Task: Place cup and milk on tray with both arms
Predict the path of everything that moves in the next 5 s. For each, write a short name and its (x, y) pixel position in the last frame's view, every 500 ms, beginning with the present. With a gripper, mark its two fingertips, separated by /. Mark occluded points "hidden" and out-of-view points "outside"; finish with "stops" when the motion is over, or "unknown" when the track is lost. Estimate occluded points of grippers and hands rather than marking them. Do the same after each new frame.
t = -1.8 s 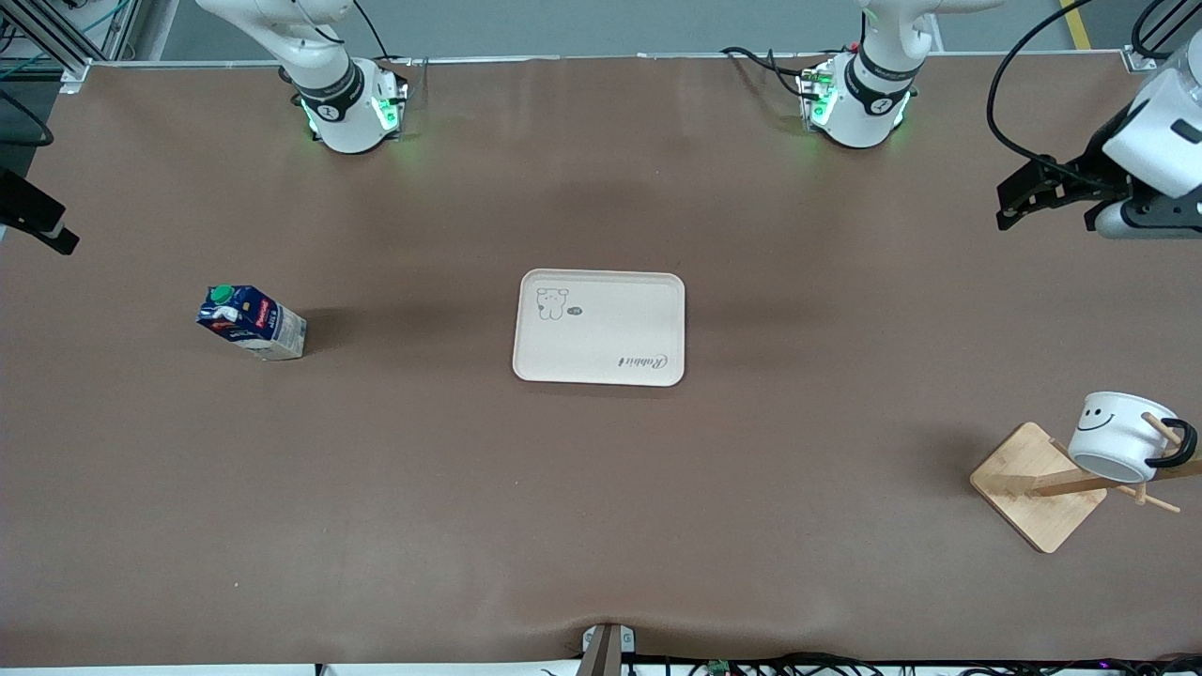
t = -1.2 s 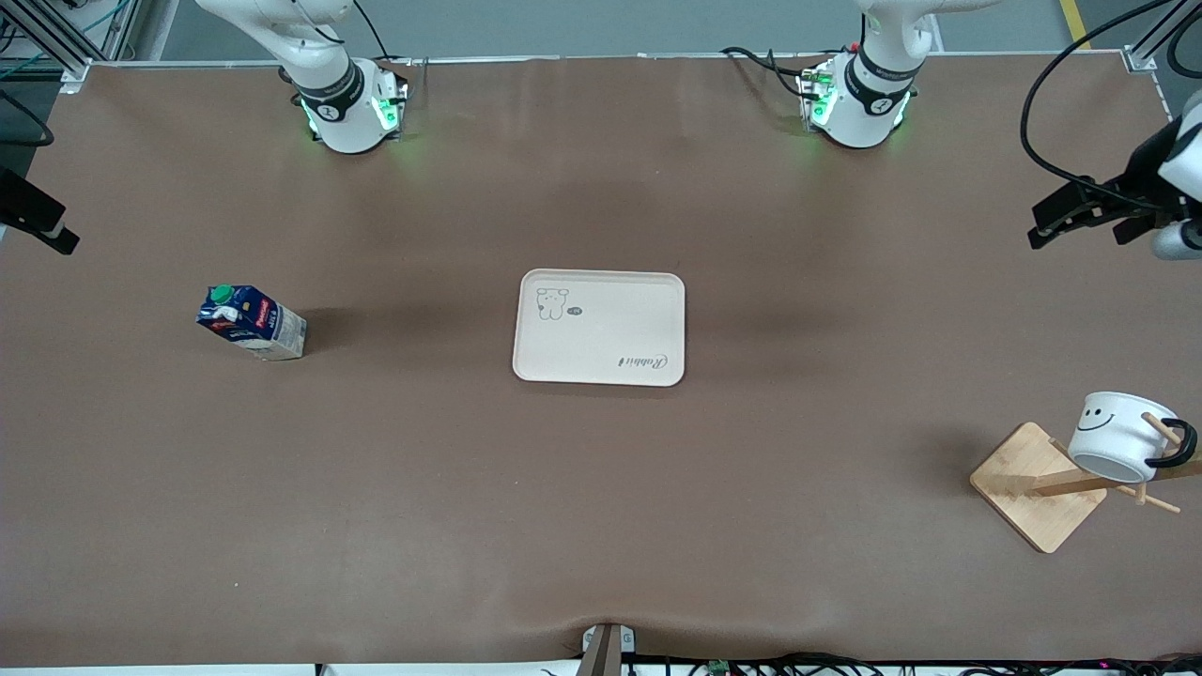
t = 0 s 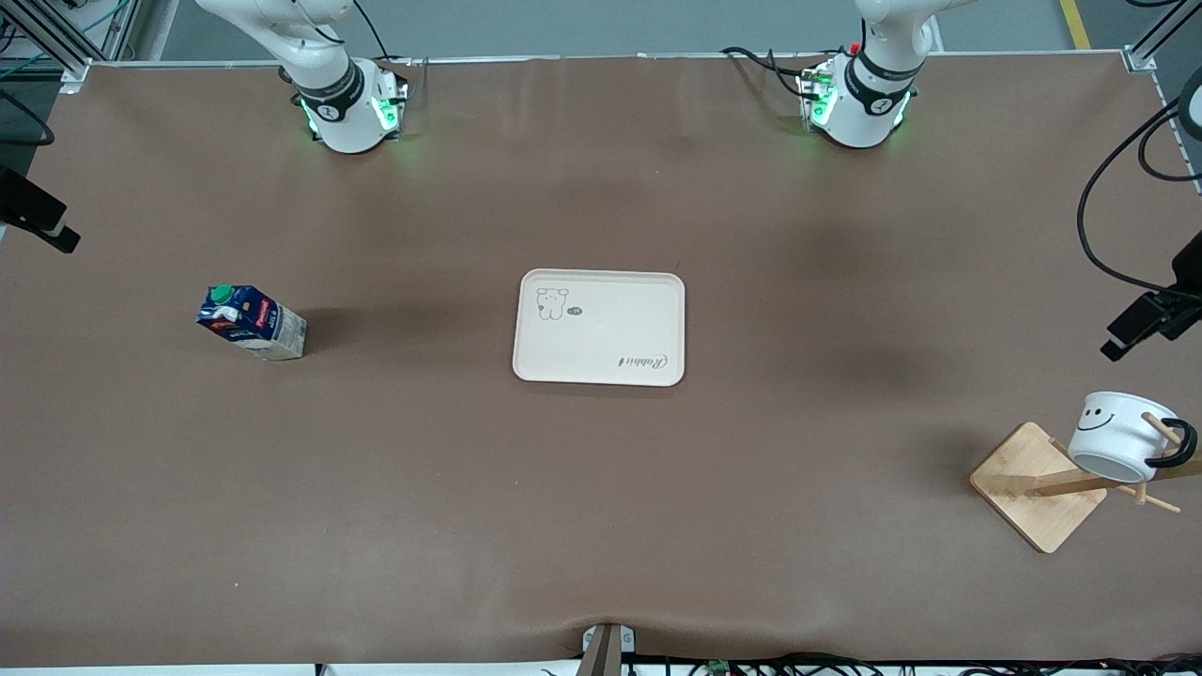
white smiley mug: (1125, 438) (1124, 441) (1123, 445) (1130, 435) (1133, 426) (1101, 413) (1002, 391) (882, 367) (754, 346) (666, 324) (648, 327)
robot's left gripper: (1111, 356)/(1163, 337) (1116, 410)/(1164, 391) (1109, 440)/(1146, 424) (1111, 444)/(1129, 437) (1113, 432)/(1117, 431) (1069, 409)/(1073, 409) (1005, 383)/(1008, 383) (858, 365)/(861, 364) (727, 342)/(730, 341) (654, 323)/(657, 321) (640, 326)/(643, 324)
robot's right gripper: outside/(72, 246) outside/(71, 247) outside/(73, 246) (14, 250)/(94, 259) (69, 315)/(142, 322) (103, 315)/(171, 317) (127, 301)/(192, 303) (143, 318)/(202, 322) (179, 317)/(233, 322) (193, 318)/(244, 324) (209, 317)/(242, 321)

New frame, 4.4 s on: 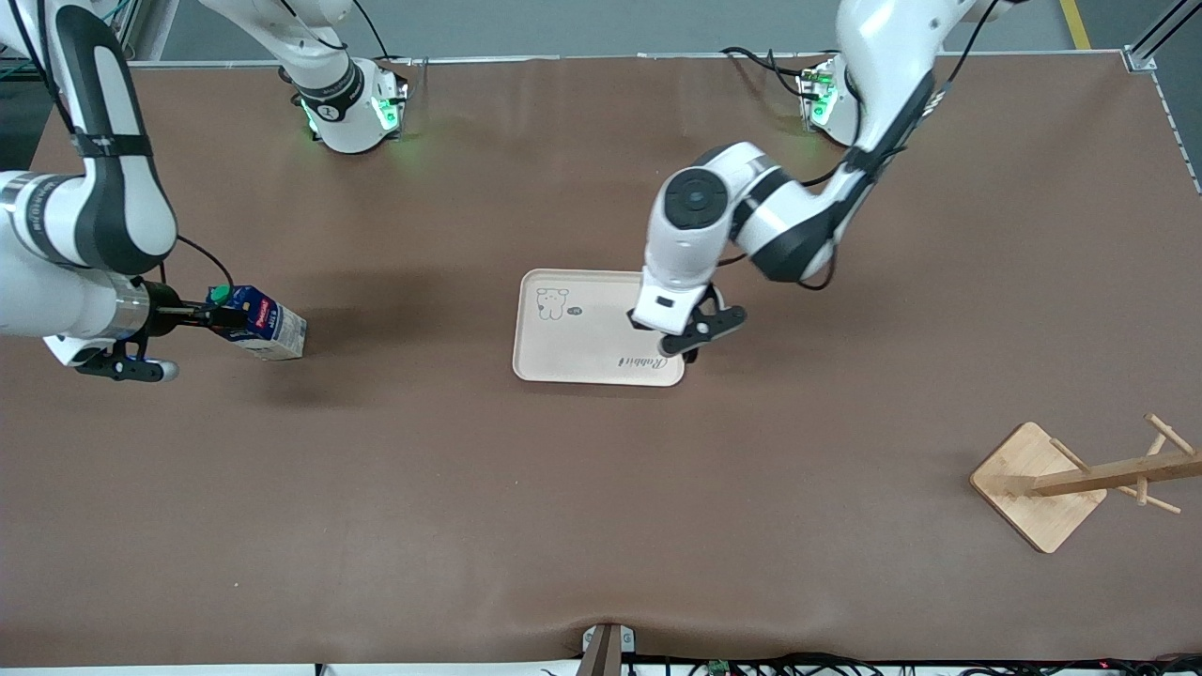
blue and white milk carton: (254, 323) (257, 317) (222, 306) (240, 300) (259, 295) (388, 296) (496, 304) (541, 314) (554, 310) stops
robot's left gripper: (663, 324)/(666, 322) (639, 324)/(641, 323) (633, 332)/(642, 326) (632, 377)/(671, 347) (735, 397)/(783, 360) (884, 382)/(943, 349) (976, 358)/(1042, 327) (1032, 279)/(1112, 261) (1036, 231)/(1120, 221) (1024, 229)/(1106, 220) (1012, 228)/(1094, 221)
robot's right gripper: (189, 313)/(240, 319) (210, 320)/(244, 324) (174, 305)/(205, 308) (176, 300)/(205, 302) (216, 295)/(245, 298) (363, 290)/(393, 296) (481, 302)/(508, 309) (522, 320)/(549, 326) (531, 310)/(554, 315) (520, 302)/(570, 314) (507, 327)/(565, 340)

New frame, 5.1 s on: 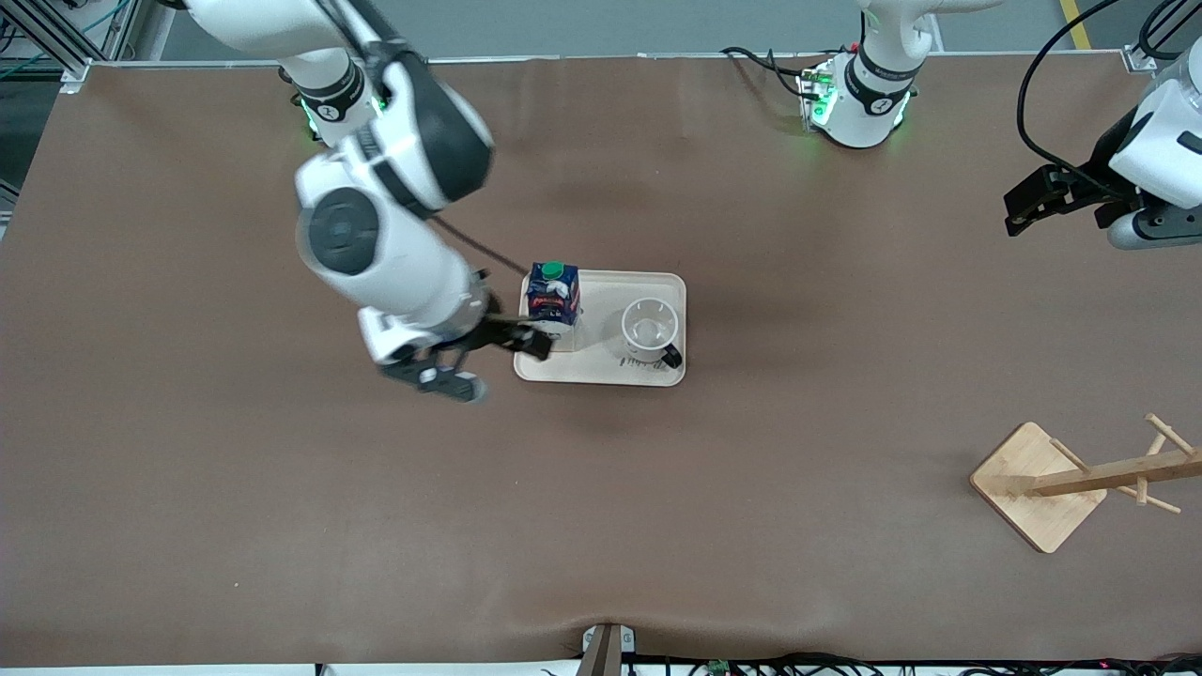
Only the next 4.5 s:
robot's right gripper: (481, 339)/(539, 355) (296, 317)/(350, 350) (129, 282)/(198, 298) (57, 229)/(126, 246) (51, 231)/(124, 246) (48, 230)/(125, 237) (38, 220)/(117, 225) (22, 209)/(100, 216) (16, 208)/(95, 215) (13, 209)/(91, 216)

